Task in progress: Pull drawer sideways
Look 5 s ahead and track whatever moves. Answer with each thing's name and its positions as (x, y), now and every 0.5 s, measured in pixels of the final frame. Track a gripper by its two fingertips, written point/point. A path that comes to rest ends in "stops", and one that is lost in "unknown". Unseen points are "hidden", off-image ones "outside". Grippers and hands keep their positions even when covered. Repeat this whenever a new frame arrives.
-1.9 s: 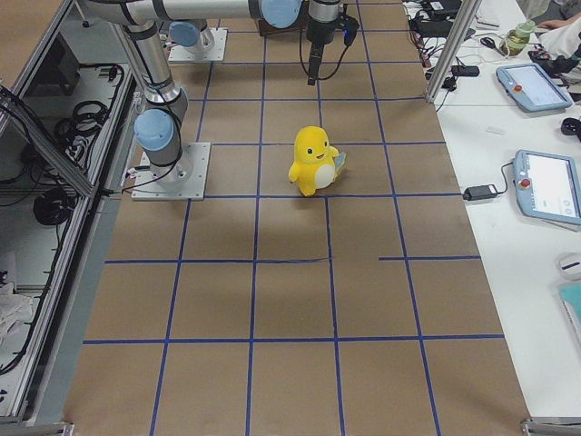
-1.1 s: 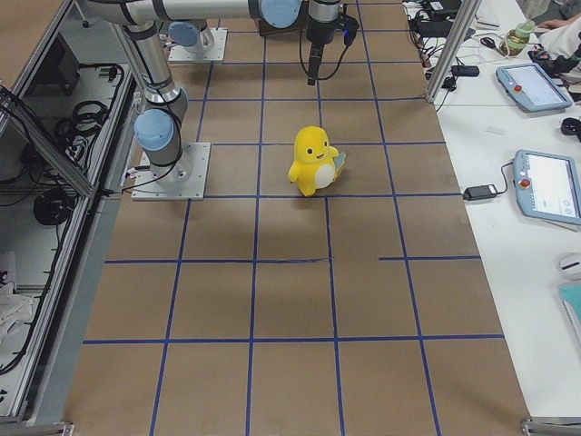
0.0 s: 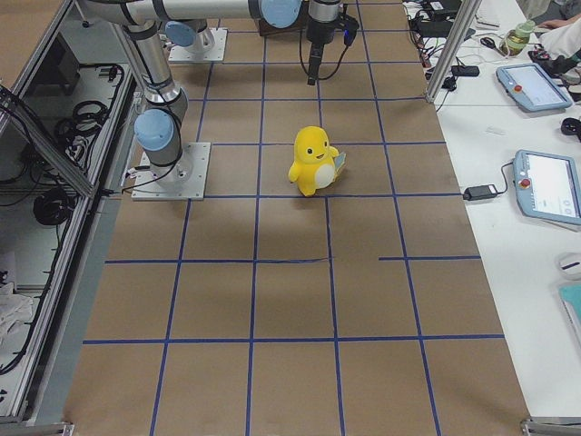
robot's left gripper: outside/(325, 6) (314, 1)/(315, 21) (305, 2)/(302, 22) outside/(300, 15) outside/(300, 11) outside/(303, 8) outside/(306, 5) outside/(306, 0) stops

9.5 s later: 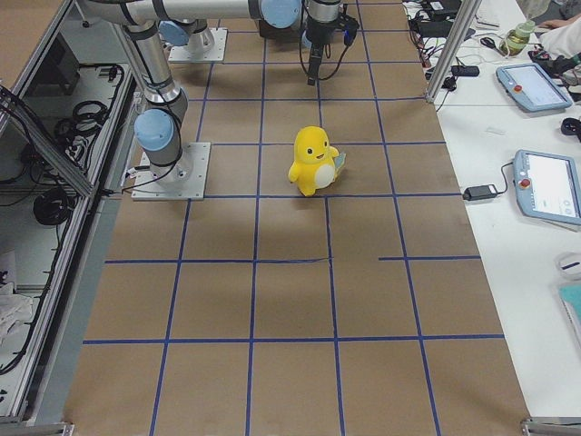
robot's left gripper: (314, 5)/(313, 9) (316, 5)/(315, 9) (316, 7)/(315, 11) (316, 7)/(315, 12) (316, 7)/(315, 12) (316, 7)/(315, 12) (317, 0)/(315, 13) outside/(316, 9) outside/(316, 4) outside outside

